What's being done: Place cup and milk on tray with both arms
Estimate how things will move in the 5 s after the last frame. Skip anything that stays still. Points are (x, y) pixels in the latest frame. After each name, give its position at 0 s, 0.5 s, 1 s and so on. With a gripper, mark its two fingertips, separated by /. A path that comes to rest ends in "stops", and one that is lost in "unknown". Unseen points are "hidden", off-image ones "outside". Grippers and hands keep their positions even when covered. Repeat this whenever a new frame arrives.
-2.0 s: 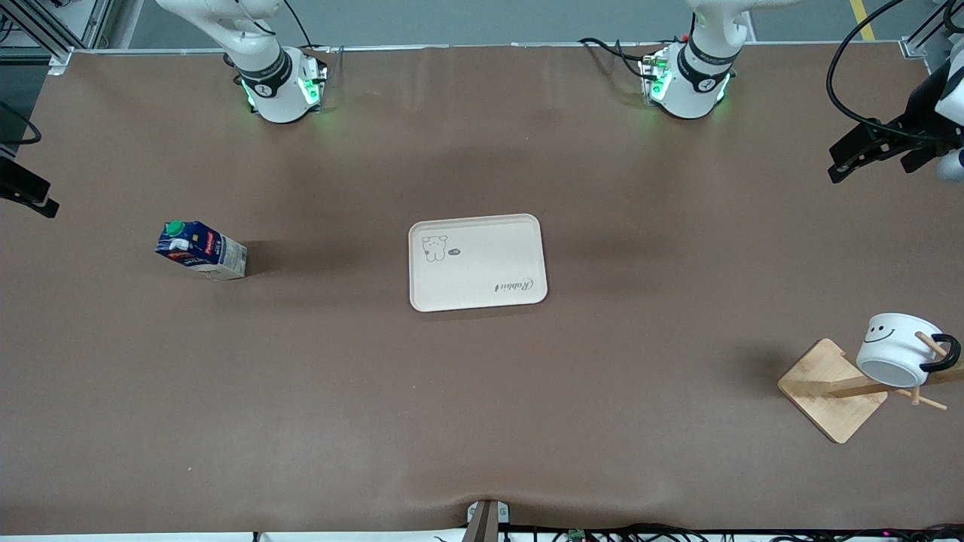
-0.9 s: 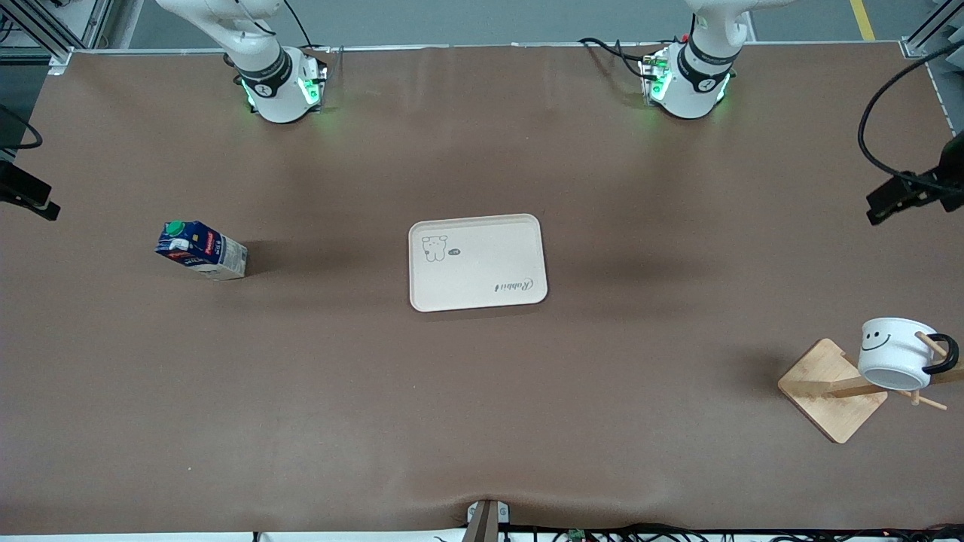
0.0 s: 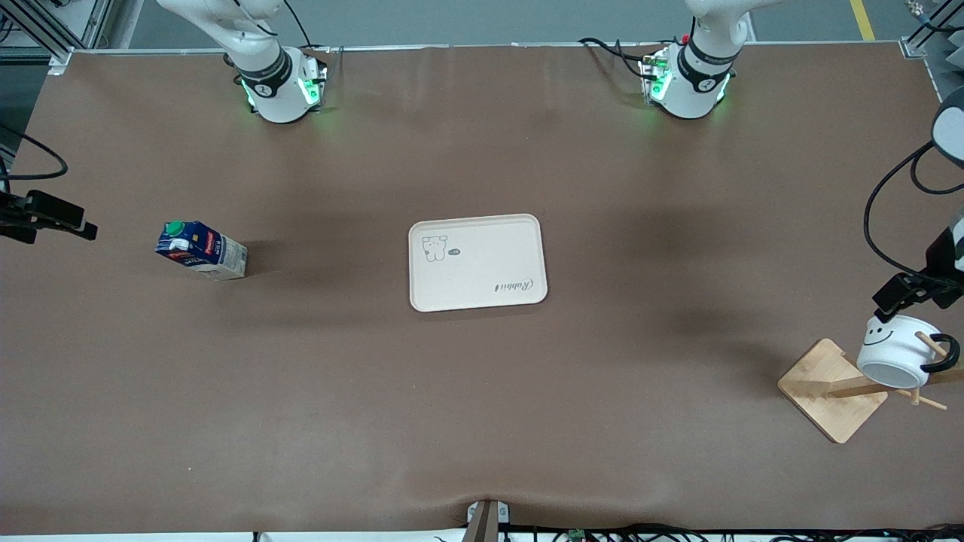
white smiley mug: (901, 351) (901, 352) (904, 355) (898, 352) (892, 348) (886, 336) (876, 319) (806, 305) (739, 295) (673, 286) (609, 273)
robot's left gripper: (884, 319)/(938, 305) (880, 321)/(930, 307) (871, 339)/(906, 329) (858, 343)/(865, 342) (864, 337)/(869, 336) (847, 316)/(852, 316) (843, 297)/(848, 297) (776, 285)/(781, 284) (691, 273)/(696, 272) (642, 264)/(647, 264) (584, 250)/(589, 250)
robot's right gripper: (35, 238)/(91, 235) (29, 262)/(85, 260) (72, 264)/(121, 264) (114, 269)/(157, 269) (136, 254)/(179, 249) (146, 251)/(187, 246) (162, 249)/(199, 246) (171, 252)/(198, 250) (189, 254)/(216, 256) (175, 260)/(203, 262) (168, 267)/(197, 269)

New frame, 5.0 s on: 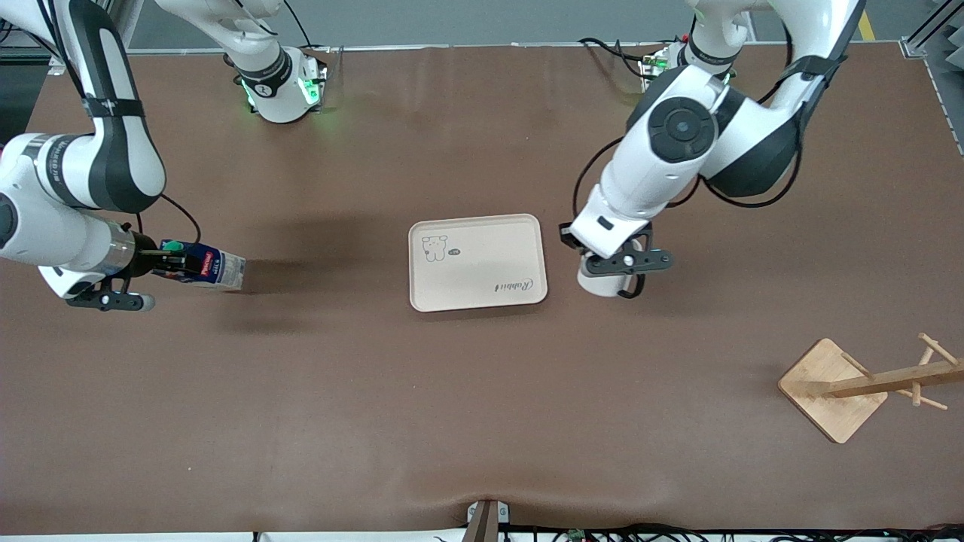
blue milk carton: (202, 265) (200, 267) (205, 267) (210, 267) (245, 258) (315, 251) (374, 247) (421, 242) (443, 242) stops
white smiley mug: (605, 273) (560, 266) (520, 256) (519, 247) stops
robot's left gripper: (581, 249)/(586, 249) (538, 244)/(542, 244) (497, 239)/(501, 239) (490, 233)/(494, 232) (492, 230)/(496, 229) (484, 244)/(510, 238) (554, 259)/(600, 241) (747, 259)/(798, 231) (815, 231)/(876, 210) (840, 190)/(912, 176) (854, 186)/(927, 173)
robot's right gripper: (167, 268)/(196, 270) (166, 269)/(196, 272) (172, 269)/(201, 270) (183, 276)/(212, 276) (198, 263)/(230, 262) (283, 262)/(312, 260) (386, 237)/(417, 236) (405, 233)/(436, 229) (429, 240)/(458, 238) (434, 239)/(462, 239) (424, 240)/(468, 240)

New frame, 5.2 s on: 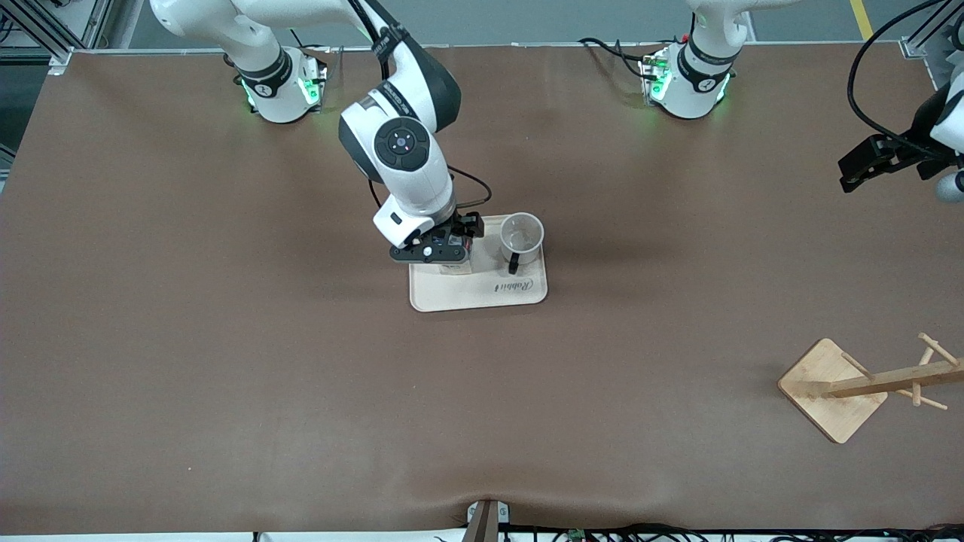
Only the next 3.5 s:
robot's left gripper: (847, 186)/(918, 174) (850, 168)/(921, 157) (836, 169)/(904, 161) (831, 167)/(898, 159) (828, 164)/(895, 156) (830, 163)/(897, 155) (816, 180)/(882, 173) (811, 193)/(876, 186)
robot's right gripper: (425, 239)/(469, 240) (365, 224)/(417, 229) (301, 229)/(355, 231) (207, 226)/(262, 220) (96, 222)/(155, 210) (41, 221)/(103, 210) (23, 217)/(88, 206) (4, 208)/(72, 197)

